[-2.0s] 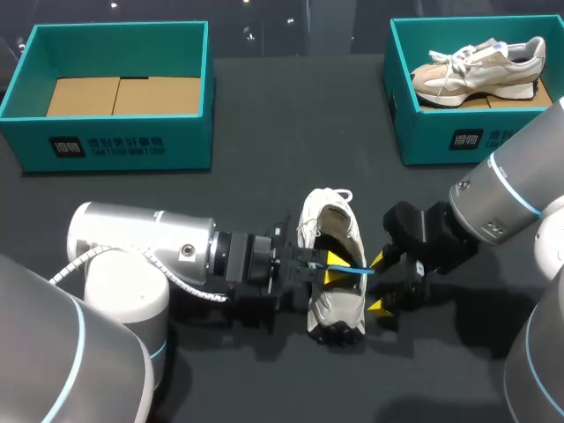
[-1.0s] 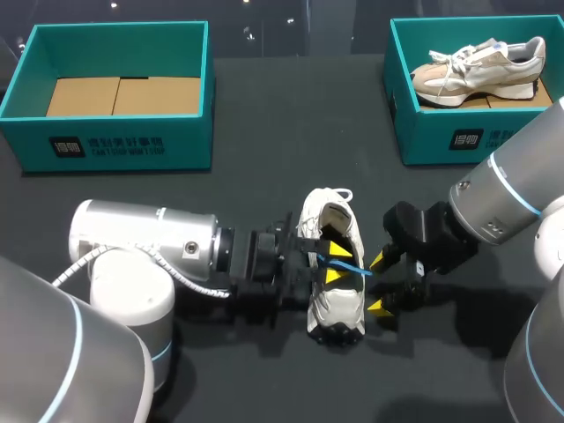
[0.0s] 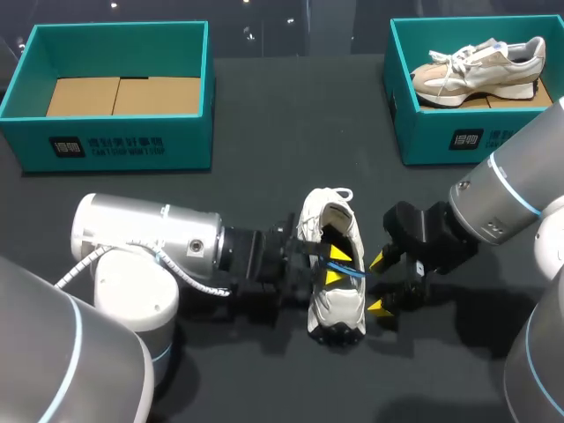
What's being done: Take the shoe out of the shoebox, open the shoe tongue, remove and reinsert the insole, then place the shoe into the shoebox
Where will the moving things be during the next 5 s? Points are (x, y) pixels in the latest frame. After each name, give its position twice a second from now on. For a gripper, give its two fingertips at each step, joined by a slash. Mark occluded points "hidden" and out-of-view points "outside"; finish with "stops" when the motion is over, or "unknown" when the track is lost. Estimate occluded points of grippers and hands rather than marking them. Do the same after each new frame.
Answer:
robot's left gripper: (349, 264)/(347, 274) (344, 276)/(343, 279) (347, 265)/(343, 282) (325, 264)/(319, 282) (291, 253)/(281, 270) (250, 237)/(250, 237) (251, 232)/(251, 232) (282, 231)/(282, 231) (314, 251)/(314, 251) (319, 268)/(319, 268) (325, 284)/(325, 284)
robot's right gripper: (372, 314)/(373, 276) (372, 314)/(373, 276) (372, 314)/(373, 276) (392, 302)/(394, 266) (433, 288)/(431, 253) (441, 279)/(441, 244) (479, 270)/(480, 236) (484, 271)/(484, 237) stops

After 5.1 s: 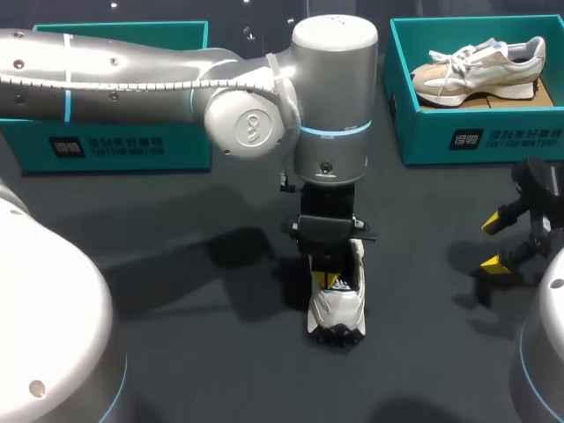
robot's left gripper: (326, 285)/(326, 285) (329, 289)/(329, 289) (333, 299)/(333, 299) (320, 285)/(320, 285) (330, 295)/(330, 295) (339, 295)/(339, 295) (330, 298)/(330, 298) (328, 292)/(328, 292) (330, 295)/(330, 295) (335, 267)/(335, 267) (337, 260)/(334, 260)

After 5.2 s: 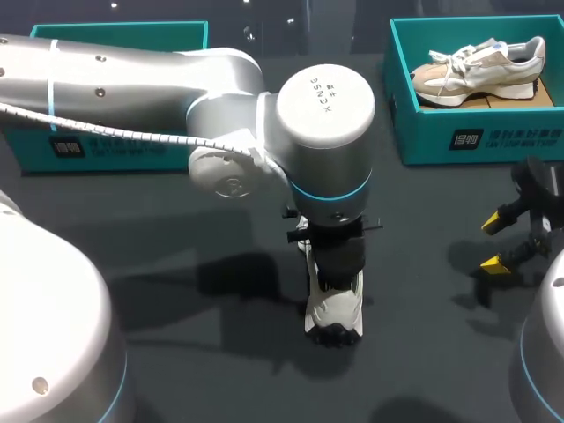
robot's left gripper: (344, 257)/(328, 260) (352, 254)/(310, 260) (357, 243)/(308, 249) (348, 216)/(303, 223) (334, 193)/(312, 197) (343, 223)/(327, 225) (343, 236)/(330, 238) (345, 261)/(330, 263) (343, 245)/(307, 261) (349, 241)/(303, 272) (338, 232)/(314, 278)

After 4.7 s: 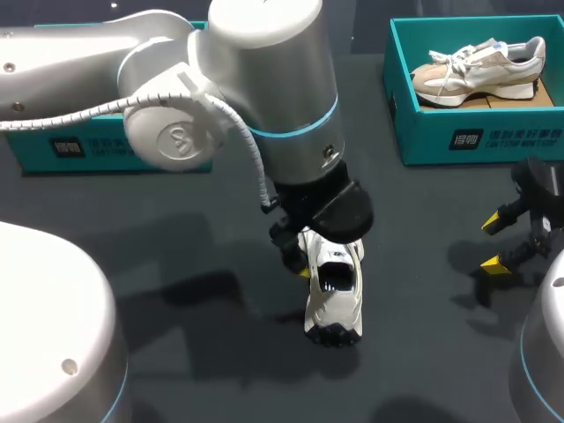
white sneaker with black logo: (332, 264) (332, 264) (332, 264) (332, 264) (332, 264) (332, 264) (333, 250) (308, 188) (276, 144) (238, 108) (185, 76)
robot's left gripper: (345, 235)/(307, 273) (334, 240)/(320, 291) (339, 264)/(330, 314) (342, 287)/(336, 337) (338, 295)/(335, 344) (339, 312)/(338, 337) (338, 318)/(338, 325) (317, 262)/(317, 268) (288, 228)/(288, 234) (229, 158)/(228, 163) (190, 128)/(189, 134)

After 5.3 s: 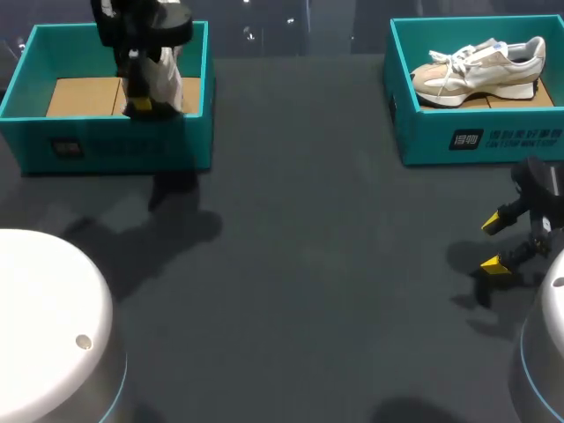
white sneaker with black logo: (153, 56) (100, 31) (79, 20) (82, 20) (84, 19) (87, 18) (90, 29) (92, 45) (99, 64) (108, 84) (116, 101)
robot's left gripper: (145, 103)/(144, 108) (101, 69)/(100, 73) (68, 54)/(66, 57) (43, 51)/(39, 54) (26, 51)/(20, 53) (14, 38)/(6, 38) (9, 39)/(2, 38) (17, 56)/(10, 55) (17, 58)/(10, 57) (38, 87)/(31, 86) (47, 106)/(40, 104)

